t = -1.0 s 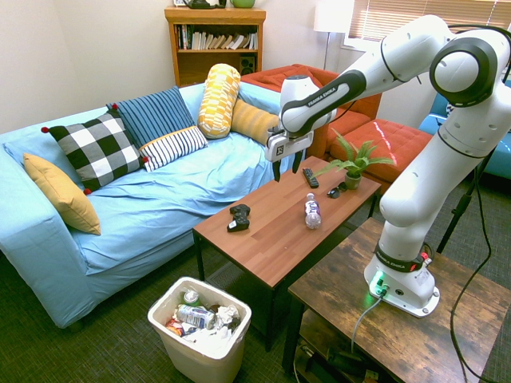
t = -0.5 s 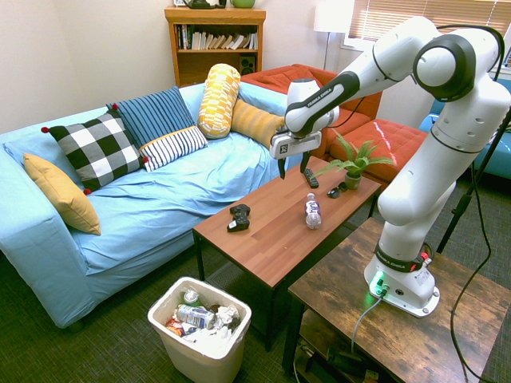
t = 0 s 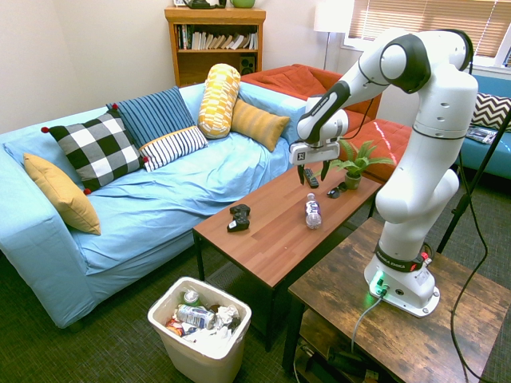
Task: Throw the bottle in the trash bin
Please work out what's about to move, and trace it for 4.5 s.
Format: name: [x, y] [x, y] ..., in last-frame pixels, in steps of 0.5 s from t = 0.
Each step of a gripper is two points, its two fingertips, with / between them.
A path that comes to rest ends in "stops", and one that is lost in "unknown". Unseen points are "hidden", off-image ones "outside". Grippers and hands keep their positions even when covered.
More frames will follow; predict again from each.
clear plastic bottle: [312, 211] [312, 211] [312, 212] [312, 212] [305, 203] [282, 193] [246, 208] [222, 241] [215, 268] [211, 286]
robot gripper: [303, 184]/[323, 180] [304, 207]/[323, 202] [304, 211]/[321, 206] [304, 214]/[318, 210] [298, 206]/[311, 202] [273, 196]/[286, 189] [237, 213]/[251, 203] [214, 247]/[228, 235] [207, 273]/[222, 260] [202, 290]/[217, 278]

